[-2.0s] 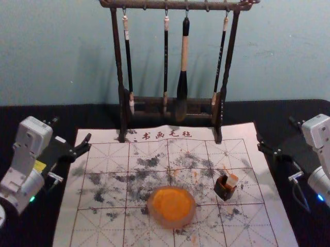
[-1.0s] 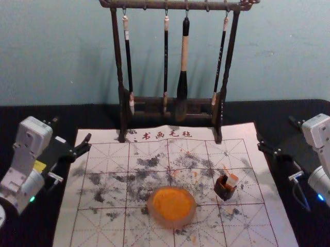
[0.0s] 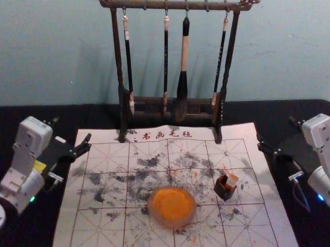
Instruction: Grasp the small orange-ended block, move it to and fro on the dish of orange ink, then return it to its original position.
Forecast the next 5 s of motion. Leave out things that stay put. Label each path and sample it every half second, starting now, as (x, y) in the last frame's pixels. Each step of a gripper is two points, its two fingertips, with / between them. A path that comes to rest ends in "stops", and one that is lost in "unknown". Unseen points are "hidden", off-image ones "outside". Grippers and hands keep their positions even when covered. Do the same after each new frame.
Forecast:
robot's right gripper: (260, 134)/(290, 118) (260, 133)/(289, 117) (262, 135)/(291, 118) (254, 160)/(279, 137) (241, 184)/(262, 157) (231, 189)/(251, 163) (225, 190)/(243, 165) (224, 190)/(242, 166) (224, 190)/(242, 165) (224, 189)/(242, 166) (228, 184)/(237, 170)

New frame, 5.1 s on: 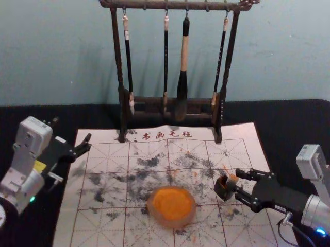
small orange-ended block: (229, 185) (230, 185) (230, 185) (227, 180) (220, 169) (206, 168) (188, 181) (179, 192) (171, 202) (168, 202) (172, 194)
robot's right gripper: (229, 182)/(237, 172) (233, 179)/(235, 176) (233, 179)/(235, 177) (233, 178)/(235, 175) (233, 160)/(235, 157) (208, 162)/(210, 158) (189, 175)/(191, 172) (182, 187)/(183, 183) (174, 197)/(175, 193) (169, 196)/(170, 193) (174, 187)/(176, 184)

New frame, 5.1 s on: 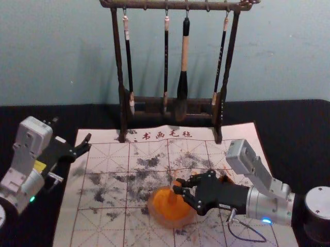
small orange-ended block: (174, 192) (177, 198) (179, 205) (175, 204) (170, 200) (175, 192) (184, 196) (182, 203) (180, 201) (179, 196) (182, 197)
robot's right gripper: (176, 186)/(177, 183) (184, 190)/(185, 187) (184, 199)/(185, 195) (176, 203)/(178, 199) (171, 194)/(173, 190) (177, 185)/(178, 182) (187, 190)/(188, 186) (186, 197)/(187, 193) (180, 201)/(181, 197) (180, 192)/(181, 188) (185, 191)/(187, 187)

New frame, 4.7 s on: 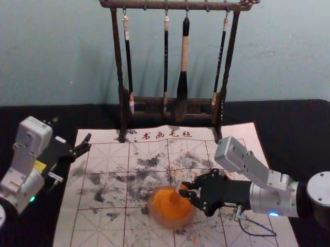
small orange-ended block: (178, 195) (184, 198) (181, 205) (175, 200) (182, 194) (192, 184) (204, 177) (219, 175) (234, 174) (234, 177) (232, 179)
robot's right gripper: (182, 190)/(183, 186) (187, 193)/(188, 189) (184, 201)/(184, 197) (178, 196)/(179, 192) (183, 188)/(184, 185) (190, 184)/(191, 180) (209, 169)/(211, 165) (232, 164)/(234, 161) (238, 170)/(240, 166) (238, 173)/(240, 170) (236, 176)/(238, 173)

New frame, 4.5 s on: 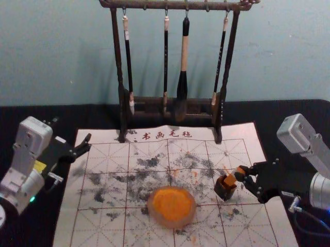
small orange-ended block: (234, 177) (232, 179) (231, 181) (229, 183) (229, 184) (229, 184) stops
robot's right gripper: (238, 173)/(240, 170) (236, 176)/(238, 173) (233, 177)/(235, 174) (232, 179)/(234, 176) (231, 180)/(233, 177) (231, 180)/(233, 176) (227, 183)/(234, 172) (223, 190)/(238, 166) (221, 182)/(239, 155) (248, 136)/(277, 116) (265, 155)/(296, 138)

